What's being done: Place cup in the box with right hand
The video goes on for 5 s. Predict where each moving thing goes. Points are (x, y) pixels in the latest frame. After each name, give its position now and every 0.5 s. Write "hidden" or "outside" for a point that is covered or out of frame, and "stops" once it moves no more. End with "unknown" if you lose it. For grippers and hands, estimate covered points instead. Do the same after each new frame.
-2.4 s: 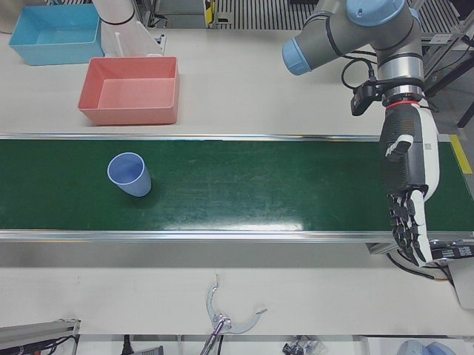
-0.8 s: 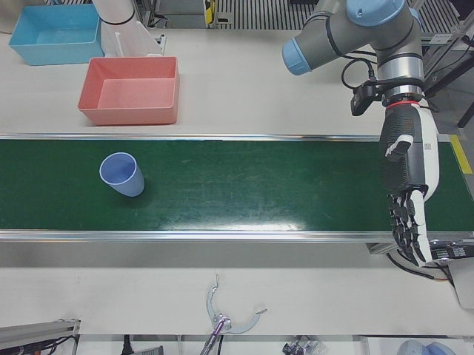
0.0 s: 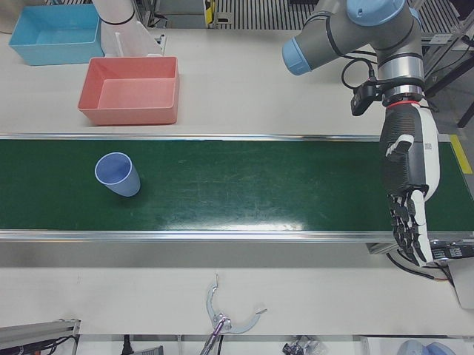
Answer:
blue plastic cup: (118, 175) (115, 175) (113, 175) (110, 175) (108, 175) (105, 175) (103, 175) (100, 175) (98, 175) (95, 175) (93, 175)

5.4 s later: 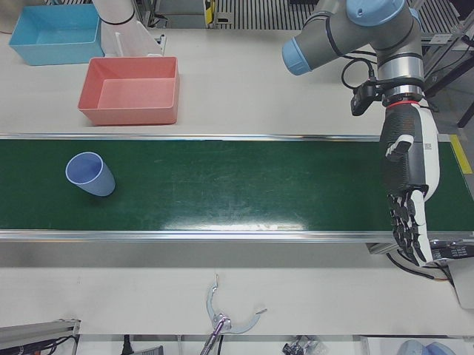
blue plastic cup: (91, 175) (88, 175) (85, 175) (82, 175) (80, 175) (77, 175) (75, 175) (72, 175) (70, 175) (67, 175) (65, 175)

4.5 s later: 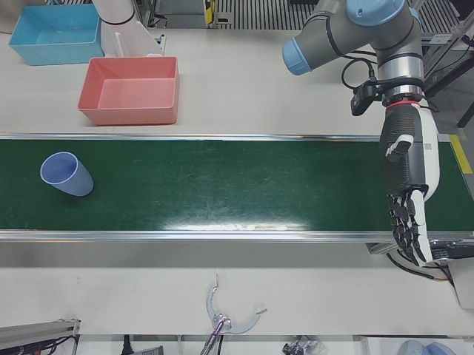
blue plastic cup: (67, 175) (65, 175) (62, 175) (60, 175) (57, 175) (55, 175) (52, 175) (49, 175) (47, 175) (44, 175) (41, 175)

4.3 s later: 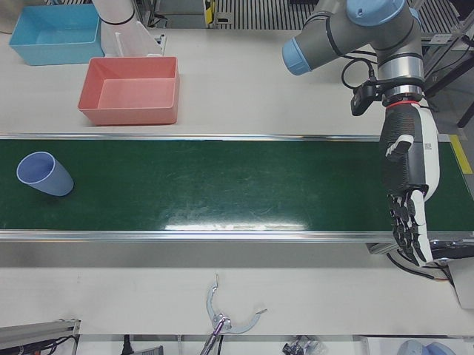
blue plastic cup: (45, 175) (42, 175) (40, 175) (37, 175) (35, 175) (32, 175) (30, 175) (27, 175) (24, 175) (22, 175) (20, 175)

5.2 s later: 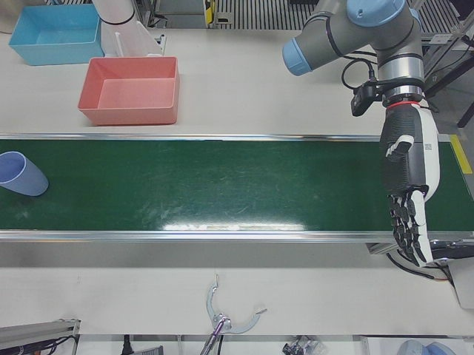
blue plastic cup: (19, 175) (16, 175) (13, 175) (10, 175) (8, 175) (6, 175) (3, 175) stops

